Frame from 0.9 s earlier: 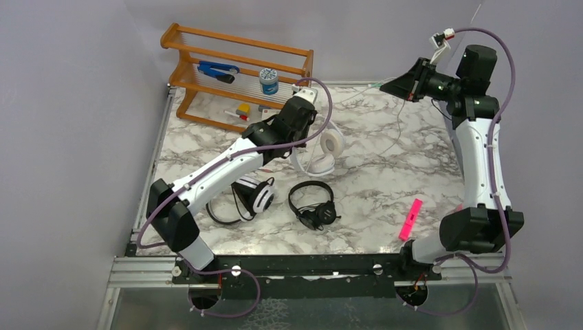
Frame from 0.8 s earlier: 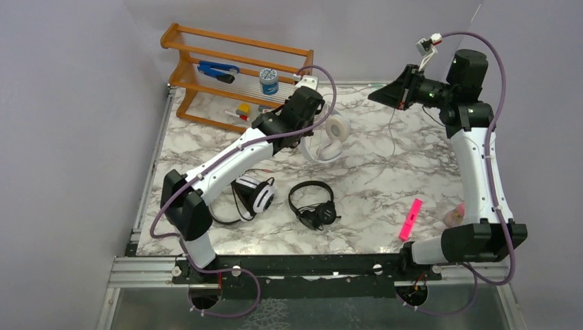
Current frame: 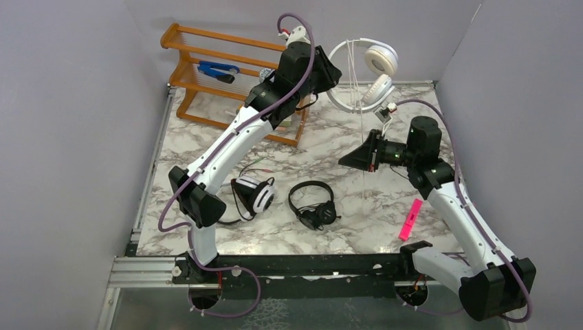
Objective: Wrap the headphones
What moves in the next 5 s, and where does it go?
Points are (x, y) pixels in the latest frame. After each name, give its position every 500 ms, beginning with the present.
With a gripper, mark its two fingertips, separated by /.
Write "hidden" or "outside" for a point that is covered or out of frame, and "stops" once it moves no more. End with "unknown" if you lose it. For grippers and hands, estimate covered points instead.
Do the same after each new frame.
white headphones: (363, 76) (362, 66) (374, 84) (351, 128) (333, 154) (324, 151) (325, 158) (342, 153) (354, 150) (357, 158) (354, 166)
robot's left gripper: (331, 74)/(338, 72) (334, 68)/(339, 65) (351, 79)/(355, 77) (318, 129)/(323, 133) (310, 136)/(314, 141) (298, 126)/(302, 131) (305, 127)/(307, 131) (315, 124)/(317, 126) (333, 140)/(336, 141) (332, 155)/(334, 155) (330, 172)/(332, 171)
robot's right gripper: (339, 161)/(339, 160) (336, 164)/(337, 163) (336, 151)/(336, 150) (360, 117)/(361, 117) (361, 124)/(361, 124) (363, 125)/(363, 125) (360, 124)/(360, 124) (358, 123)/(358, 123) (349, 133)/(349, 133) (346, 143)/(346, 143) (340, 157)/(341, 157)

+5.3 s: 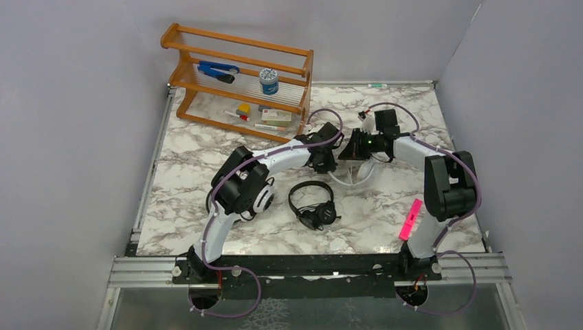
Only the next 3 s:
robot's left gripper: (330, 172)/(333, 171) (327, 168)/(337, 166) (320, 166)/(335, 164) (317, 154)/(334, 153) (308, 135)/(330, 137) (237, 90)/(271, 97) (188, 93)/(225, 96)
robot's right gripper: (340, 157)/(341, 158) (341, 165)/(344, 166) (344, 165)/(350, 166) (349, 164)/(359, 165) (353, 150)/(367, 150) (382, 140)/(407, 127) (411, 135)/(445, 120)

